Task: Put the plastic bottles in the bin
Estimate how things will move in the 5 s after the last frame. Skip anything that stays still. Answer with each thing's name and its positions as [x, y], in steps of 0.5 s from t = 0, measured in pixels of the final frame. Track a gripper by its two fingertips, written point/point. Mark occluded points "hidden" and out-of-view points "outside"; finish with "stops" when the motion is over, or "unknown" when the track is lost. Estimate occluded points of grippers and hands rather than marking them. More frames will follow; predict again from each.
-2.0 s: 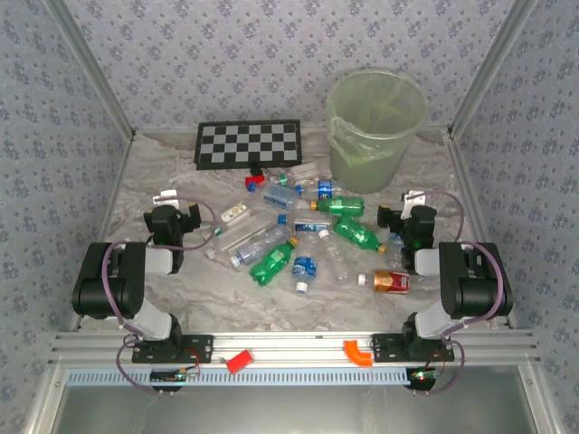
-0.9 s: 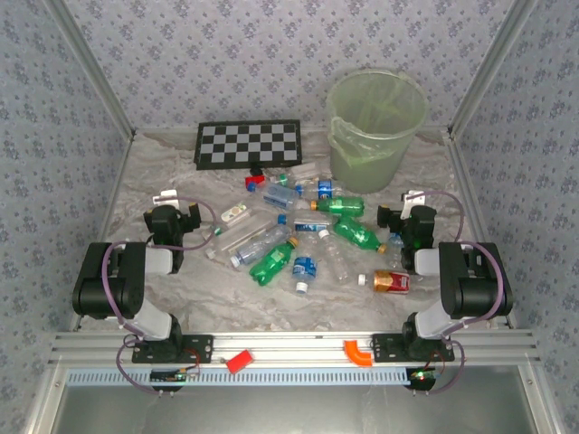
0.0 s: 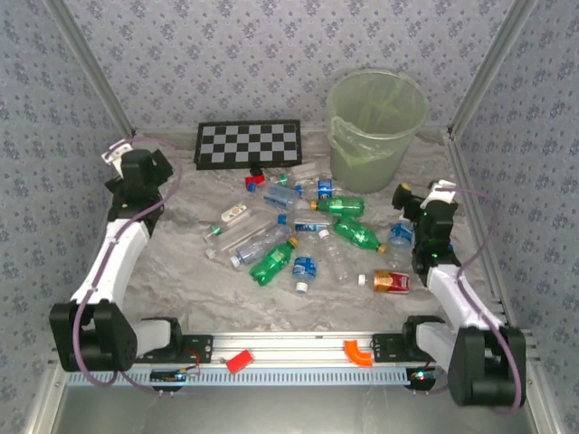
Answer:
clear water bottle with light blue label: [399, 242] [399, 242] [399, 242] [399, 242] [399, 242] [400, 238] [414, 191] hidden hidden hidden hidden
robot's left gripper: [120, 179]/[151, 159] [185, 205]/[214, 191] [228, 231]/[258, 229] [231, 224]/[263, 227] [230, 225]/[261, 230] [231, 225]/[262, 230] [230, 225]/[261, 230] [226, 224]/[257, 229] stops
robot's right gripper: [407, 186]/[439, 196] [415, 202]/[441, 223] [397, 227]/[427, 244] [390, 232]/[414, 242] [389, 239]/[411, 247] [390, 234]/[409, 241] [404, 199]/[423, 206] [414, 107]/[437, 115] [380, 62]/[404, 65] [366, 61]/[391, 63] [359, 71]/[397, 73]

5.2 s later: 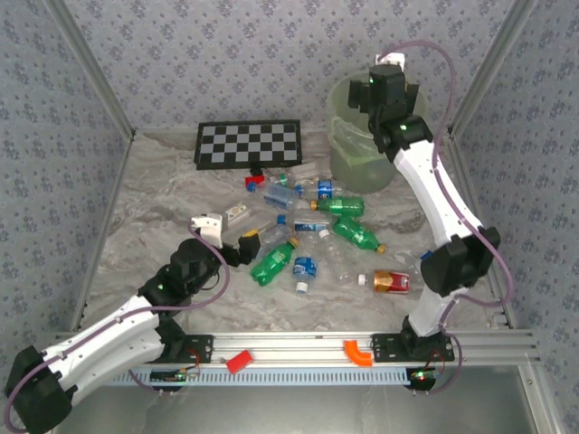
bottle with red and gold label: [390, 282] [390, 282] [390, 282] [390, 282] [390, 282] [392, 281] [397, 269] [401, 238] [404, 177] [408, 117] hidden
robot's left gripper: [225, 223]/[255, 230] [242, 230]/[269, 240] [251, 234]/[276, 246] [250, 232]/[274, 244] [250, 232]/[275, 245] [250, 232]/[275, 244] [250, 232]/[275, 245] [248, 231]/[273, 243] [230, 224]/[257, 233] stops
robot's right gripper: [364, 85]/[403, 88] [386, 154]/[424, 165] [397, 231]/[426, 255] [383, 259]/[399, 285] [381, 270]/[391, 295] [383, 267]/[389, 293] [387, 269]/[393, 288] [398, 232]/[408, 250] [402, 158]/[421, 173] [400, 86]/[425, 96] [394, 74]/[418, 80]

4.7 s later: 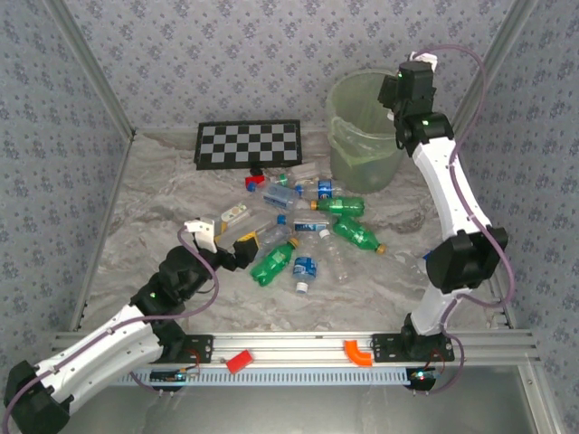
blue-label bottle with blue cap: [431, 262] [431, 262] [431, 262] [431, 262] [431, 262] [431, 262] [433, 259] [437, 256] [441, 252] [441, 212] [419, 125]
robot's left gripper: [225, 224]/[253, 232] [225, 225]/[254, 233] [226, 225]/[254, 233] [235, 231]/[262, 240] [259, 234]/[282, 248] [268, 240]/[288, 254] [268, 240]/[288, 254] [267, 239]/[288, 253] [267, 239]/[288, 253] [262, 234]/[284, 246] [242, 225]/[268, 236]
robot's right gripper: [395, 83]/[420, 90] [395, 74]/[419, 79] [388, 78]/[425, 85] [393, 107]/[431, 118] [420, 176]/[454, 193] [433, 235]/[456, 263] [426, 249]/[445, 277] [421, 253]/[437, 277] [430, 245]/[441, 263] [425, 206]/[440, 221] [410, 123]/[433, 132]

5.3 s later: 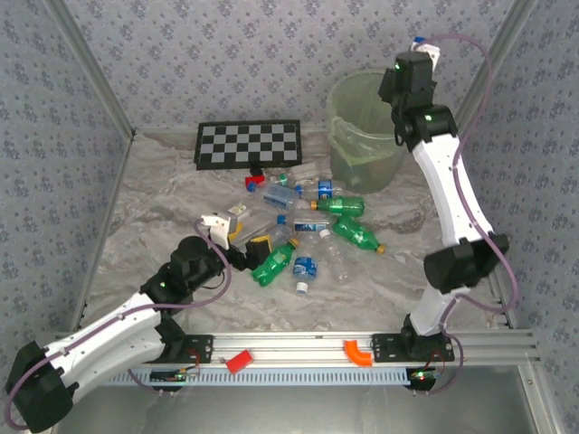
green bottle with yellow cap: [273, 262] [273, 262] [273, 262] [273, 262] [273, 262] [274, 262] [276, 262] [279, 262] [277, 252] [275, 237] [276, 229]
robot's left gripper: [242, 225]/[268, 236] [241, 226]/[267, 237] [241, 226]/[267, 237] [241, 227]/[268, 237] [241, 228]/[271, 235] [244, 252]/[272, 262] [251, 264]/[273, 275] [261, 268]/[278, 279] [262, 260]/[277, 269] [261, 245]/[277, 252] [263, 241]/[279, 249]
robot's right gripper: [396, 78]/[419, 85] [373, 82]/[395, 85] [359, 85]/[395, 87] [363, 109]/[402, 115] [351, 170]/[386, 174] [338, 208]/[368, 208] [338, 215]/[367, 215] [338, 214]/[366, 215] [339, 213]/[366, 214] [307, 214]/[322, 211] [280, 206]/[290, 205]

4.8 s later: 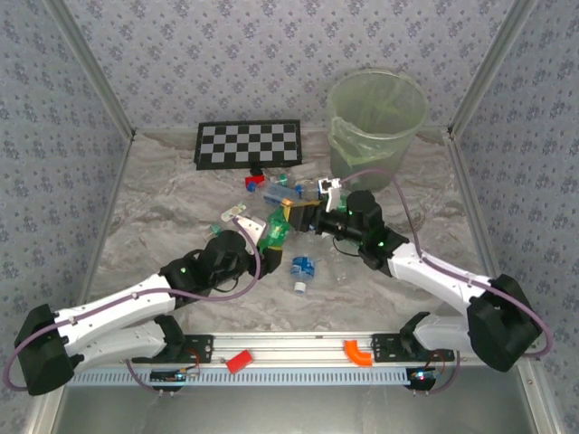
green bottle with yellow cap: [276, 229] [277, 231] [289, 218] [352, 156] [365, 123] [375, 104] [371, 131] stops
robot's left gripper: [263, 240]/[279, 248] [263, 241]/[279, 250] [252, 234]/[281, 249] [239, 235]/[268, 247] [229, 236]/[258, 246] [225, 240]/[254, 249] [223, 238]/[253, 247] [229, 240]/[260, 248] [248, 251]/[272, 253] [280, 274]/[298, 276] [291, 272]/[308, 275]
robot's right gripper: [286, 210]/[298, 207] [279, 205]/[284, 204] [300, 188]/[306, 187] [377, 132]/[383, 135] [416, 86]/[423, 93] [400, 78]/[408, 86] [383, 69]/[407, 89] [384, 85]/[411, 101] [355, 162]/[382, 171] [354, 198]/[380, 203] [358, 213]/[384, 219]

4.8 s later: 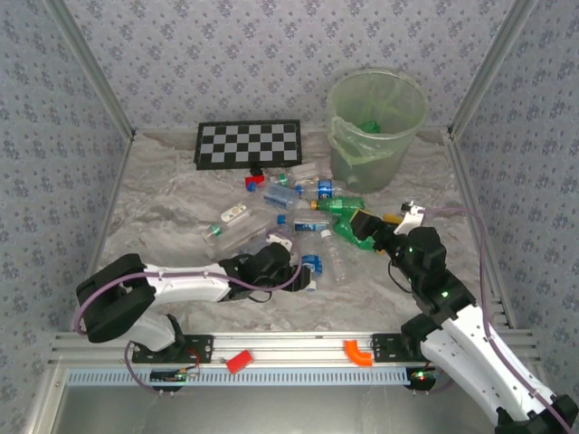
blue-label bottle with white cap: [311, 262] [311, 262] [310, 261] [307, 259] [306, 256] [305, 253] [308, 254] [303, 251] [299, 244] [296, 236] [300, 223]
robot's left gripper: [291, 272]/[307, 274] [293, 278]/[312, 284] [294, 280]/[311, 286] [295, 282]/[306, 287] [295, 281]/[298, 282] [286, 271]/[303, 279] [294, 268]/[313, 276] [296, 271]/[301, 273] [287, 261]/[294, 264] [284, 255]/[291, 259] [280, 253]/[291, 259]
robot's right gripper: [357, 211]/[383, 216] [357, 214]/[383, 220] [355, 216]/[381, 222] [354, 216]/[380, 222] [344, 217]/[368, 220] [332, 219]/[354, 221] [334, 218]/[357, 219] [334, 218]/[357, 219] [320, 219]/[341, 220] [294, 215]/[310, 216] [291, 216]/[301, 217]

